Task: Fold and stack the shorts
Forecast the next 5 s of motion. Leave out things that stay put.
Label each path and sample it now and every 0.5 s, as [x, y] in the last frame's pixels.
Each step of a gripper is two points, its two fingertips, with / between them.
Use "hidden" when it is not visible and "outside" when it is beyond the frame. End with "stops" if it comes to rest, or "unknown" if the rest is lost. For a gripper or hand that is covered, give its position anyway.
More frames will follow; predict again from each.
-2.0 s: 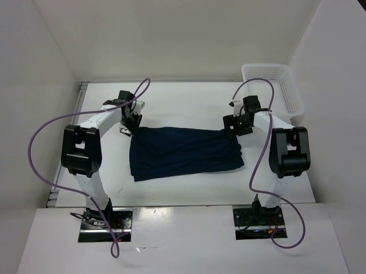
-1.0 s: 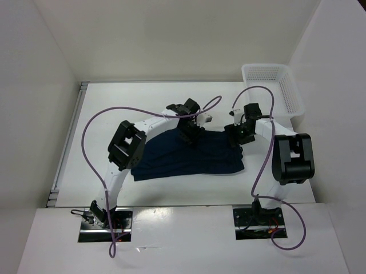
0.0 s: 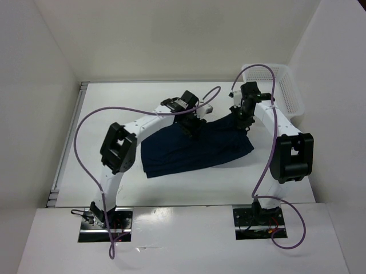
navy shorts: [193, 146] [207, 141] [213, 135] [208, 138] [204, 140] [198, 140] [197, 140] [194, 138] stops
robot's left gripper: [191, 135]/[197, 140] [156, 139]/[163, 142] [176, 133]/[180, 136] [184, 135]/[184, 135] [182, 134]/[183, 135] [153, 122]/[160, 123] [167, 123]/[175, 126] [175, 131]/[175, 131] [166, 113]/[175, 117] [168, 130]/[177, 134] [176, 141]/[176, 141]
robot's right gripper: [236, 130]/[238, 130] [248, 119]/[250, 119] [237, 110]/[239, 109] [208, 117]/[209, 116] [192, 127]/[193, 126] [165, 137]/[173, 128] [203, 134]/[212, 127] [217, 147]/[218, 146] [200, 139]/[207, 132] [211, 127]/[220, 123] [215, 127]/[219, 126]

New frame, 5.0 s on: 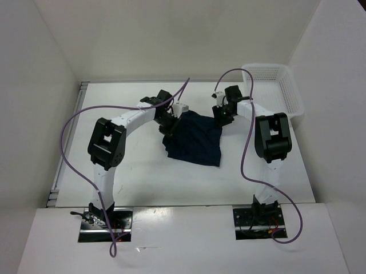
robot's left gripper: [176, 141]/[176, 141] [171, 145]/[171, 145] [166, 151]/[172, 155] [165, 117]/[178, 123] [179, 129]/[190, 134] [186, 125]/[186, 125] [180, 110]/[180, 110] [170, 114]/[181, 119] [129, 89]/[145, 93] [94, 116]/[111, 114] [92, 116]/[109, 114]
robot's right gripper: [215, 127]/[218, 126] [220, 120]/[220, 120] [213, 120]/[224, 118] [216, 115]/[228, 109] [218, 151]/[228, 146] [224, 152]/[224, 152] [225, 152]/[225, 152] [219, 142]/[231, 134] [261, 103]/[281, 101] [272, 115]/[293, 117] [272, 117]/[293, 119]

